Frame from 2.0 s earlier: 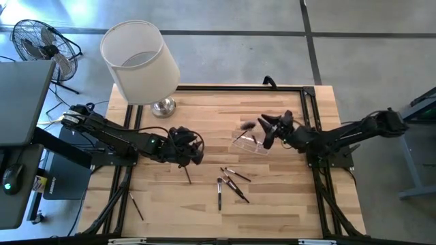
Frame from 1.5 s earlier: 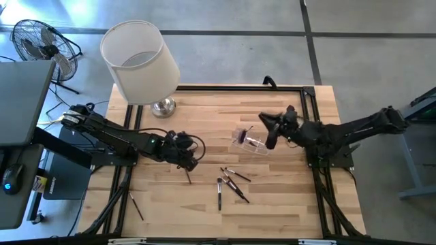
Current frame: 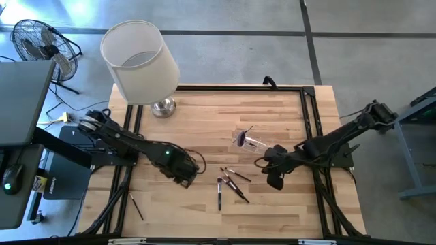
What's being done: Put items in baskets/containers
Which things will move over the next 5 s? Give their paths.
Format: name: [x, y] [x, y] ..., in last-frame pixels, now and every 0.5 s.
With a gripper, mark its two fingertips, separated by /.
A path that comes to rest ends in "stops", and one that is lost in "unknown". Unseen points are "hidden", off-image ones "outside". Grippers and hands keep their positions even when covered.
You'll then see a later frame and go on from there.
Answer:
thin black makeup brush: [136, 206] [136, 206] [136, 206] [139, 209] [144, 213] [148, 218] [150, 222] [150, 224] [150, 223] [163, 213] [183, 196]
robot's left gripper: [172, 176]/[177, 180] [148, 196]/[150, 202] [135, 200]/[136, 207] [132, 203]/[132, 209] [141, 198]/[143, 204] [160, 190]/[163, 196] [157, 202]/[160, 208] [159, 213]/[162, 219] [159, 216]/[161, 219] [173, 206]/[173, 206] [201, 185]/[201, 185]
robot's right gripper: [262, 173]/[262, 172] [258, 175]/[258, 175] [251, 169]/[251, 169] [250, 167]/[250, 167] [250, 167]/[250, 166] [251, 169]/[251, 169] [251, 170]/[251, 170] [251, 170]/[251, 170] [251, 171]/[251, 171] [251, 171]/[251, 171] [253, 176]/[253, 176]

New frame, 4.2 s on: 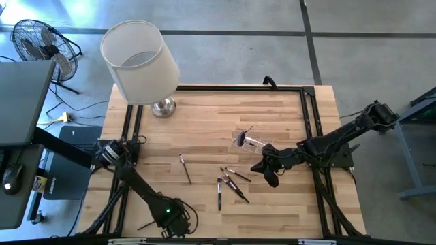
thin black makeup brush: [151, 223] [171, 206] [191, 190] [204, 180] hidden [225, 149] [228, 140] [233, 125] [237, 117] [239, 120] [241, 123]
robot's left gripper: [165, 214]/[165, 215] [181, 198]/[181, 198] [207, 180]/[207, 180] [211, 167]/[211, 167] [210, 155]/[210, 155] [223, 148]/[223, 148] [232, 129]/[232, 129] [234, 111]/[234, 111] [240, 114]/[240, 114] [241, 116]/[241, 116] [246, 118]/[246, 118]
robot's right gripper: [251, 171]/[251, 171] [251, 172]/[251, 172] [256, 178]/[256, 178] [265, 177]/[265, 177] [263, 174]/[263, 174] [270, 178]/[270, 178] [273, 180]/[273, 180] [271, 174]/[271, 174] [267, 166]/[267, 166] [264, 163]/[264, 163] [263, 163]/[263, 163]

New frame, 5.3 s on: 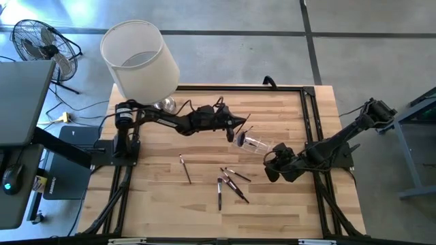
thin black makeup brush: [243, 125] [241, 129] [242, 132] stops
robot's left gripper: [246, 120]/[246, 120] [245, 126]/[245, 126] [244, 125]/[245, 127] [245, 121]/[247, 124] [239, 122]/[241, 126] [219, 149]/[222, 152] [199, 167]/[201, 171] [197, 170]/[198, 174] [196, 172]/[197, 176] [200, 172]/[201, 176] [210, 172]/[210, 177]
robot's right gripper: [264, 164]/[264, 164] [264, 165]/[264, 165] [264, 164]/[264, 164] [264, 165]/[264, 165] [264, 167]/[264, 167] [262, 165]/[262, 165] [255, 170]/[255, 170] [245, 175]/[245, 175] [243, 176]/[244, 173] [246, 182]/[248, 179] [248, 184]/[248, 184]

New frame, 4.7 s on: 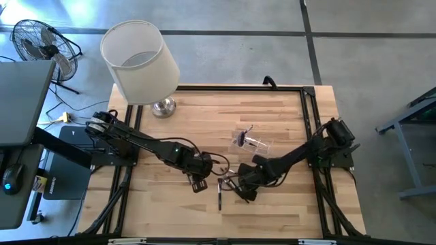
robot's left gripper: [204, 172]/[205, 177] [210, 171]/[210, 176] [211, 170]/[211, 175] [214, 170]/[215, 174] [214, 170]/[215, 174] [214, 170]/[214, 174] [218, 171]/[218, 176] [225, 176]/[224, 180] [231, 170]/[231, 174] [231, 173]/[230, 177] [228, 175]/[227, 176]

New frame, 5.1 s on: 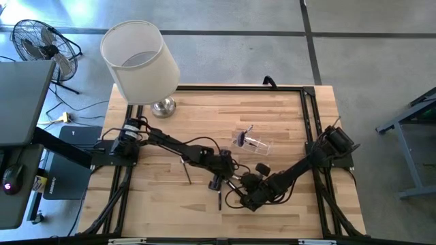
small makeup brush with silver ferrule: [242, 177] [242, 176] [243, 177] [245, 179] [246, 178] [248, 179] [254, 181] [260, 183] [263, 178] [264, 161] [265, 144]
robot's left gripper: [227, 175]/[227, 175] [226, 174]/[226, 174] [229, 178]/[229, 178] [228, 181]/[228, 181] [228, 183]/[228, 183] [229, 182]/[230, 182] [229, 175]/[230, 180] [221, 155]/[222, 161] [214, 157]/[216, 163] [220, 150]/[223, 156] [222, 149]/[225, 154]
robot's right gripper: [245, 183]/[246, 181] [246, 181]/[248, 175] [245, 181]/[245, 174] [245, 179]/[244, 173] [245, 177]/[245, 172] [246, 178]/[246, 177] [251, 181]/[252, 180] [259, 189]/[259, 188] [257, 173]/[257, 173] [262, 143]/[262, 143] [260, 141]/[260, 141]

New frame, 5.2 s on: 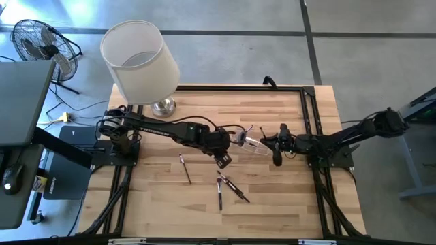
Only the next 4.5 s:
small makeup brush with silver ferrule: [265, 137] [260, 140] [259, 137] [259, 133] [254, 124] [243, 125] [240, 127] [239, 127] [237, 123] [237, 121]
robot's left gripper: [222, 149]/[226, 154] [222, 150]/[226, 155] [226, 144]/[230, 150] [221, 141]/[224, 147] [224, 125]/[225, 131] [233, 121]/[235, 128] [232, 119]/[234, 127] [231, 118]/[233, 126] [238, 114]/[240, 121] [238, 110]/[239, 117]
robot's right gripper: [260, 141]/[260, 140] [260, 141]/[260, 140] [258, 138]/[258, 138] [257, 137]/[257, 137] [255, 127]/[255, 126] [239, 130]/[239, 129] [239, 130]/[239, 129] [238, 130]/[238, 129] [236, 126]/[236, 126] [237, 123]/[237, 123]

